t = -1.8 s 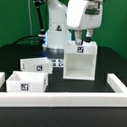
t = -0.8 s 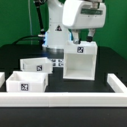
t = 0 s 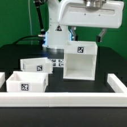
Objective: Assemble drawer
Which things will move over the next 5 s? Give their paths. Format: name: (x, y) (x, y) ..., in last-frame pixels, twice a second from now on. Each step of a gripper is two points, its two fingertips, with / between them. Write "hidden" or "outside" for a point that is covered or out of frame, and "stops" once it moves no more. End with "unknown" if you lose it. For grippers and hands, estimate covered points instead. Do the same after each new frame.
white drawer housing: (80, 60) (80, 60) (80, 60) (79, 60) (78, 60) (77, 60) (77, 64) (78, 67) (82, 66) (85, 68) (88, 70)
gripper: (77, 40)/(97, 41) (83, 41)/(102, 42) (83, 44)/(101, 45) (84, 48)/(102, 48) (92, 48)/(95, 48) (93, 48)/(94, 48) (94, 50)/(95, 50) (96, 54)/(97, 54) (97, 53)/(98, 53) (94, 55)/(95, 55) (99, 60)/(100, 60)

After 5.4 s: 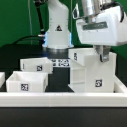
white drawer housing: (92, 72) (95, 74) (100, 73) (100, 73) (98, 74) stops
gripper: (103, 61)/(104, 61) (105, 65)/(106, 66) (113, 64)/(114, 64) (113, 64)/(116, 65) (107, 59)/(122, 63) (95, 37)/(116, 35) (86, 39)/(109, 38) (50, 41)/(73, 38) (47, 43)/(69, 41) (36, 54)/(59, 53) (34, 60)/(56, 58)

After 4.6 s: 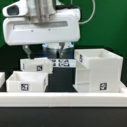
white drawer with knob: (27, 83) (27, 83) (27, 83) (27, 83) (27, 82) (26, 82) (26, 82) (26, 80) (28, 76) (30, 73) (33, 73)
gripper: (34, 58)/(57, 57) (34, 59)/(56, 58) (32, 72)/(54, 71) (32, 81)/(53, 81) (33, 84)/(54, 84) (35, 84)/(52, 84) (42, 84)/(44, 84) (43, 84)/(44, 84) (44, 71)/(46, 71) (43, 71)/(44, 71) (42, 71)/(43, 71)

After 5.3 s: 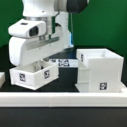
white drawer housing: (99, 74) (99, 74) (99, 74) (99, 74) (99, 74) (99, 74) (99, 74) (100, 74) (102, 74) (102, 74) (103, 74)
white drawer with knob: (35, 75) (41, 75) (46, 76) (50, 78) (55, 79) (59, 81) (68, 82) (69, 84) (72, 85) stops
gripper: (40, 72)/(41, 71) (40, 72)/(41, 72) (40, 73)/(40, 73) (44, 76)/(44, 75) (47, 77)/(47, 77) (49, 78)/(49, 78) (57, 80)/(57, 79) (58, 81)/(57, 80) (60, 82)/(60, 81) (61, 83)/(61, 82) (64, 83)/(64, 82)

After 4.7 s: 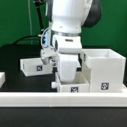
white drawer with knob: (72, 86) (73, 86) (74, 86) stops
gripper: (61, 83)/(61, 82) (65, 83)/(65, 82) (65, 83)/(65, 82) (65, 83)/(65, 83) (64, 83)/(64, 83) (64, 83)/(64, 83) (66, 84)/(66, 83) (65, 85)/(64, 81) (65, 74)/(64, 67) (44, 70)/(42, 63) (35, 73)/(32, 65)

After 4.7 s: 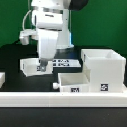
white drawer with knob: (74, 86) (74, 86) (74, 86) (78, 86) (83, 86) (87, 86) (92, 86) (99, 85) (97, 86) stops
gripper: (43, 70)/(41, 63) (34, 74)/(31, 67) (45, 83)/(41, 74) (55, 85)/(52, 75) (62, 85)/(57, 75) (66, 86)/(60, 76) (74, 86)/(67, 76) (81, 87)/(74, 76) (74, 86)/(68, 75) (52, 65)/(50, 58) (42, 52)/(43, 48)

